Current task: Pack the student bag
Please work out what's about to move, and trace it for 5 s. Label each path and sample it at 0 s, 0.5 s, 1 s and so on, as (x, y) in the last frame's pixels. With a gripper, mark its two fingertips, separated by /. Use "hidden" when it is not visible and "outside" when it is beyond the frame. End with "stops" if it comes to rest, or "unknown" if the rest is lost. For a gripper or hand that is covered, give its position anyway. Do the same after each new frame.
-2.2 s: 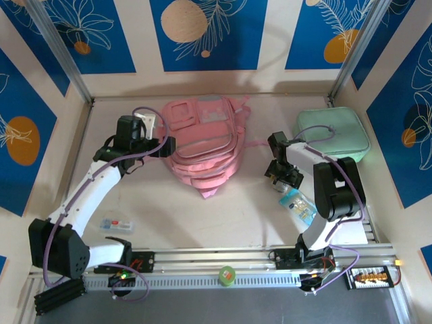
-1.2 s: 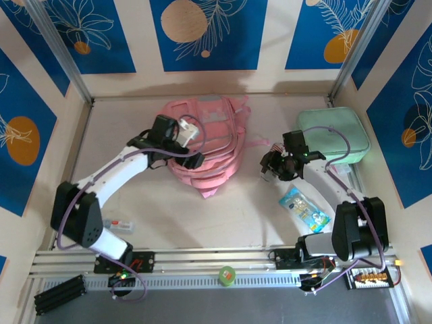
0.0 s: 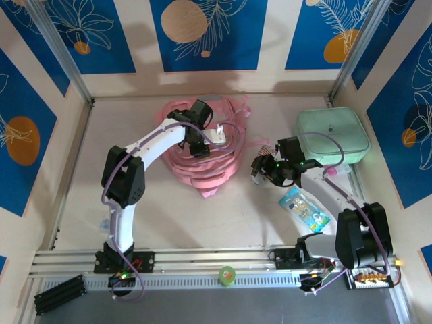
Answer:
pink backpack: (204, 140) (204, 140) (209, 145) (216, 155) (218, 155) (219, 155) (219, 155) (219, 154) (220, 152) stops
pack of striped pencils: (262, 164) (261, 163) (261, 159) (240, 158) (227, 149) (218, 144) (217, 144) hidden hidden hidden hidden
robot's left gripper: (203, 144)/(205, 155) (203, 146)/(203, 147) (209, 133)/(209, 133) (222, 127)/(223, 128) (220, 125)/(221, 126) (219, 125)/(220, 126) (221, 126)/(221, 126) (221, 125)/(221, 126) (225, 130)/(225, 130) (239, 137)/(248, 143) (184, 136)/(201, 135)
robot's right gripper: (254, 167)/(264, 174) (254, 166)/(264, 173) (252, 162)/(261, 169) (232, 160)/(241, 167) (216, 144)/(225, 154) (223, 144)/(231, 153) (220, 151)/(224, 156) (213, 143)/(215, 147) (239, 148)/(242, 154) (273, 151)/(280, 165) (259, 151)/(273, 167)

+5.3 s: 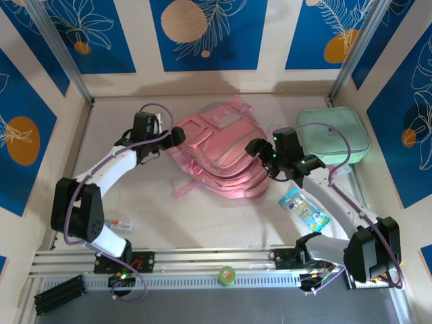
pink backpack: (221, 148) (221, 148) (221, 148) (221, 148) (209, 144) (208, 142) (212, 144) stops
robot's left gripper: (167, 142)/(183, 136) (175, 145)/(186, 136) (180, 144)/(186, 137) (180, 139)/(180, 139) (167, 145)/(167, 145) (171, 146)/(171, 145) (175, 147)/(175, 146) stops
robot's right gripper: (250, 150)/(264, 163) (241, 150)/(256, 162) (236, 154)/(251, 165) (236, 153)/(249, 161) (226, 139)/(239, 144) (234, 138)/(251, 143) (196, 167)/(207, 168) (189, 164)/(198, 165) (192, 159)/(199, 160) (199, 158)/(205, 159) (204, 161)/(208, 161)

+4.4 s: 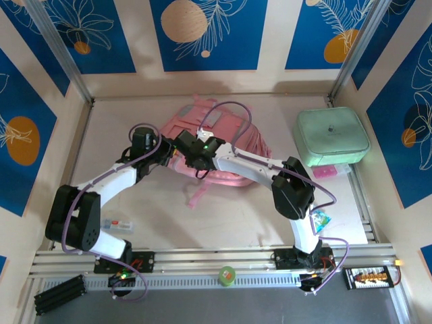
robot's left gripper: (177, 145)/(178, 145) (178, 145)/(178, 145) (178, 147)/(178, 146) (178, 146)/(178, 146) (177, 146)/(178, 146) (178, 147)/(178, 146) (177, 146)/(177, 146) (177, 146)/(177, 146) (177, 147)/(177, 146) (177, 150)/(177, 149) (176, 139)/(180, 135)
robot's right gripper: (197, 157)/(204, 159) (202, 159)/(206, 159) (216, 165)/(221, 165) (207, 165)/(213, 165) (203, 161)/(209, 162) (208, 163)/(212, 163) (217, 170)/(222, 170) (216, 173)/(222, 172) (219, 173)/(219, 172) (238, 176)/(238, 176) (228, 173)/(228, 173)

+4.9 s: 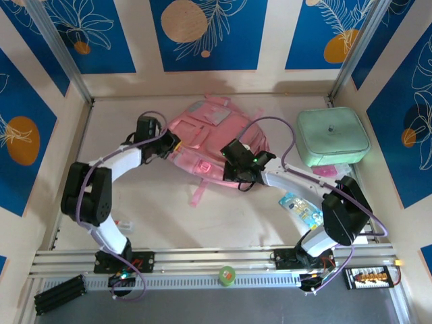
pink backpack: (217, 143) (209, 142) (207, 141) (207, 141) (208, 141) (209, 142) (213, 142) stops
robot's left gripper: (179, 143)/(179, 142) (164, 147)/(171, 139) (177, 152)/(182, 144) (182, 152)/(185, 146) (185, 150)/(185, 149) (187, 150)/(187, 150) (186, 148)/(186, 147) (162, 142)/(169, 137) (164, 156)/(167, 152) (169, 156)/(172, 153) (170, 152)/(170, 151)
robot's right gripper: (233, 173)/(233, 173) (203, 168)/(203, 168) (195, 167)/(195, 167) (194, 167)/(195, 167) (206, 168)/(206, 168) (229, 165)/(229, 165) (223, 167)/(223, 167) (191, 173)/(191, 173) (181, 170)/(182, 170) (181, 170)/(181, 170) (205, 174)/(205, 174)

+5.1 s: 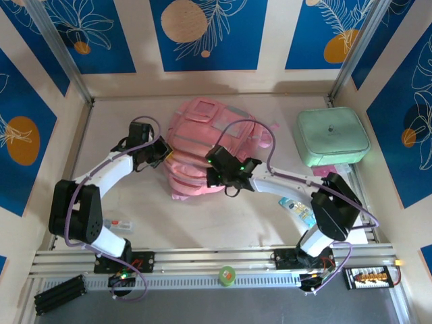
pink backpack: (211, 145) (207, 144) (196, 141) (196, 141) (196, 141) (199, 143) (201, 146) (203, 147) (203, 147) stops
robot's left gripper: (170, 151)/(170, 151) (167, 145)/(167, 144) (145, 147)/(152, 139) (156, 151)/(161, 143) (160, 148)/(160, 147) (162, 150)/(162, 150) (178, 162)/(179, 161) (180, 165)/(181, 164) stops
robot's right gripper: (214, 175)/(214, 175) (224, 169)/(224, 169) (192, 166)/(192, 166) (185, 168)/(185, 168) (193, 171)/(194, 171) (224, 158)/(225, 158) (238, 151)/(243, 151) (222, 146)/(238, 148) (206, 148)/(222, 150) (201, 173)/(217, 171) (213, 170)/(222, 166)

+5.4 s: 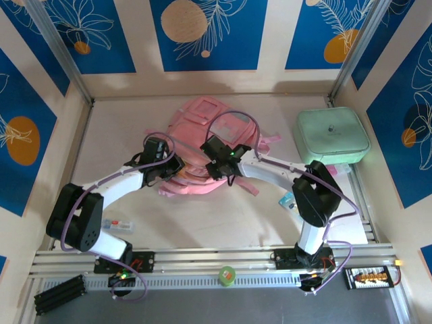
robot's left gripper: (183, 166)/(184, 165) (185, 166)/(186, 165) (189, 165)/(190, 164) (182, 167)/(190, 163) (202, 172)/(211, 174) (205, 174)/(211, 176) (208, 175)/(210, 176) (208, 175)/(209, 175) (198, 171)/(199, 172) (202, 169)/(202, 169) (221, 174)/(222, 175)
robot's right gripper: (216, 170)/(222, 168) (217, 169)/(218, 169) (209, 177)/(209, 177) (219, 164)/(229, 166) (225, 159)/(233, 164) (230, 160)/(237, 166) (230, 160)/(236, 165) (228, 158)/(233, 163) (229, 160)/(229, 160) (234, 151)/(234, 151) (242, 148)/(251, 155)

